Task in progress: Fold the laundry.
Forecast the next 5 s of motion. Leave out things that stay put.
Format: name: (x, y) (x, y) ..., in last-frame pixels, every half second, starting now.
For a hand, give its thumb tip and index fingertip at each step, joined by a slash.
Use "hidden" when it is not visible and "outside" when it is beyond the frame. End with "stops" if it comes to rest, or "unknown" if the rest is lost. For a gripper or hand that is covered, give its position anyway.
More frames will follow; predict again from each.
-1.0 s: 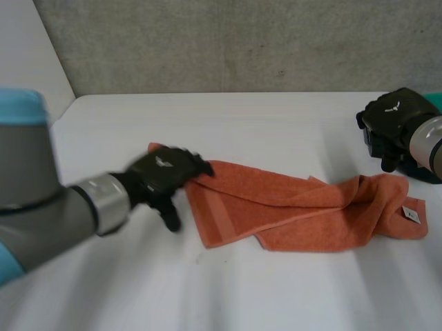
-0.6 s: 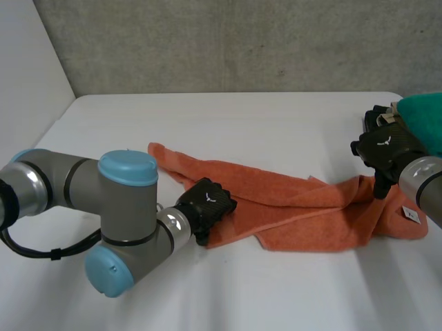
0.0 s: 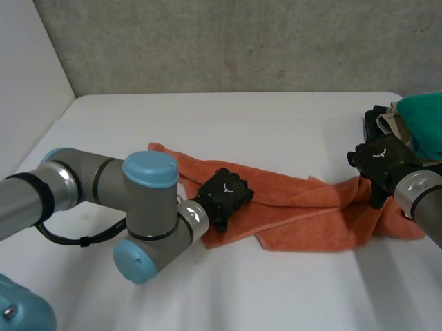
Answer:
orange towel: (297, 205) (297, 205) (297, 205) (299, 202) (289, 200) (241, 167) (173, 65) (222, 186) (223, 188) (226, 197) (229, 206)
left robot hand: (222, 230)/(251, 197) (220, 201)/(247, 168) (233, 233)/(255, 199) (205, 191)/(222, 171) (142, 154)/(156, 131) (115, 150)/(125, 131) outside (94, 166)/(100, 148) (91, 168)/(96, 150) (81, 178)/(87, 160) (71, 188)/(78, 170)
right robot hand: (376, 205)/(352, 163) (381, 203)/(358, 161) (376, 210)/(352, 168) (376, 209)/(349, 166) (367, 208)/(331, 167) (339, 177)/(319, 159) (342, 76)/(320, 41) (328, 197)/(296, 159) (330, 198)/(298, 168) (363, 194)/(335, 172) (395, 190)/(372, 176)

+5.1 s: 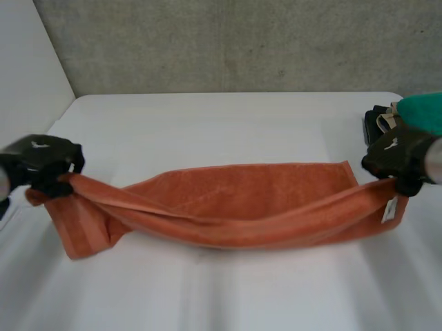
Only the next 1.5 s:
orange towel: (229, 208) (197, 17) (218, 141) (230, 223)
left robot hand: (69, 190)/(77, 172) outside (96, 161)/(101, 145) (83, 251)/(97, 232)
right robot hand: (402, 190)/(380, 177) outside (349, 148)/(338, 130) (419, 239)/(394, 223)

